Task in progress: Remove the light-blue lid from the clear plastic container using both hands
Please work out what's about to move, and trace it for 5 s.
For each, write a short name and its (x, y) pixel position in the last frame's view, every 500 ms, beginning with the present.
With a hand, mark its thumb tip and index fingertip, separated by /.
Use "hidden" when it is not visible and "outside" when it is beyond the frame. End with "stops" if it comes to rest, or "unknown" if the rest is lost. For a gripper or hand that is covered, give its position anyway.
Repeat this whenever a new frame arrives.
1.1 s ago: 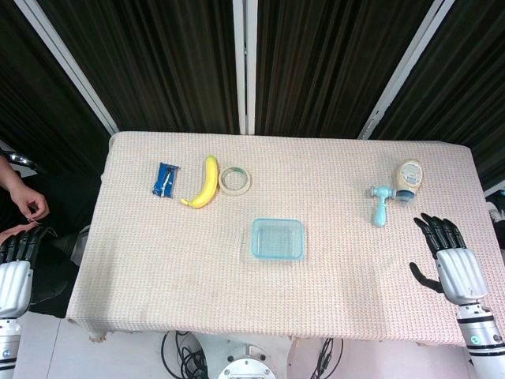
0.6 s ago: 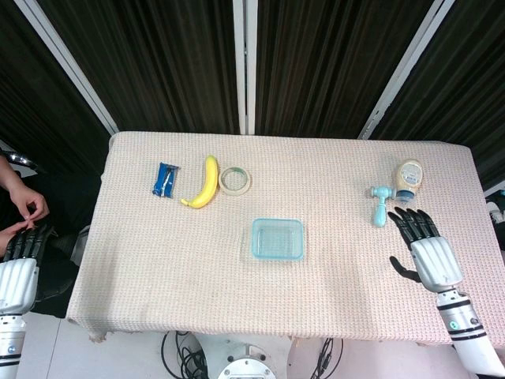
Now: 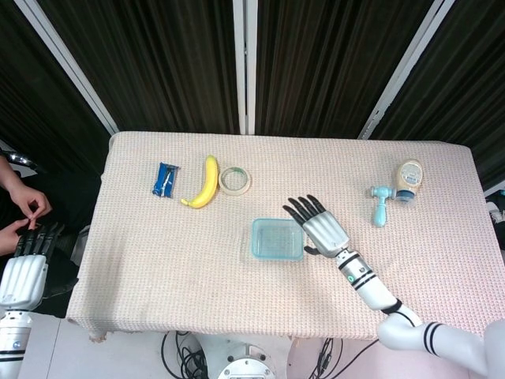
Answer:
light-blue lid: (277, 238) (250, 235) (250, 235) (250, 235) (250, 235) (250, 235) (252, 234) (254, 235) stops
clear plastic container: (277, 241) (250, 237) (250, 237) (250, 237) (250, 237) (250, 237) (252, 236) (254, 237) stops
left robot hand: (77, 280)/(62, 225) (96, 272)/(92, 217) (164, 256)/(187, 211) (217, 248)/(257, 215) (224, 249)/(263, 216) (226, 250)/(264, 216) (231, 250)/(263, 214) (237, 253)/(261, 213) (241, 257)/(260, 213) stops
right robot hand: (305, 248)/(283, 207) (267, 254)/(238, 217) (313, 251)/(295, 207) (351, 255)/(342, 206) (352, 256)/(345, 207) (355, 257)/(347, 208) (342, 266)/(331, 219) (311, 269)/(297, 235) (279, 267)/(266, 247) (270, 264)/(259, 248) (273, 264)/(262, 247)

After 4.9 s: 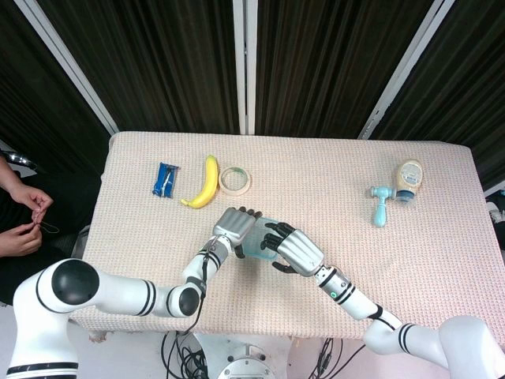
light-blue lid: (256, 236) (256, 236) (256, 236) (255, 236) (255, 236) (254, 236) (259, 231) (288, 218) (326, 214) (335, 226) (335, 227)
left robot hand: (242, 257)/(261, 214) (242, 257)/(261, 214) (241, 257)/(260, 214) (241, 258)/(260, 215) (241, 260)/(260, 216) (237, 260)/(258, 213) (222, 250)/(241, 203) (192, 239)/(202, 189) (148, 235)/(146, 182) (94, 244)/(86, 189) (55, 259)/(50, 203)
right robot hand: (273, 264)/(262, 247) (271, 263)/(260, 247) (271, 262)/(261, 245) (271, 260)/(262, 244) (270, 255)/(265, 246) (267, 251)/(263, 245) (272, 245)/(269, 239) (303, 232)/(299, 224) (343, 233)/(335, 210) (376, 253)/(367, 206) (401, 257)/(403, 203)
human hand on the right: (39, 210)/(37, 220) (34, 215)/(37, 217) (25, 217)/(35, 217) (30, 215)/(35, 219) (32, 216)/(35, 219) (33, 216)/(37, 218) (34, 215)/(37, 218) (33, 215)/(35, 219) (31, 216)/(33, 220) (33, 215)/(37, 218) (35, 213)/(41, 215)

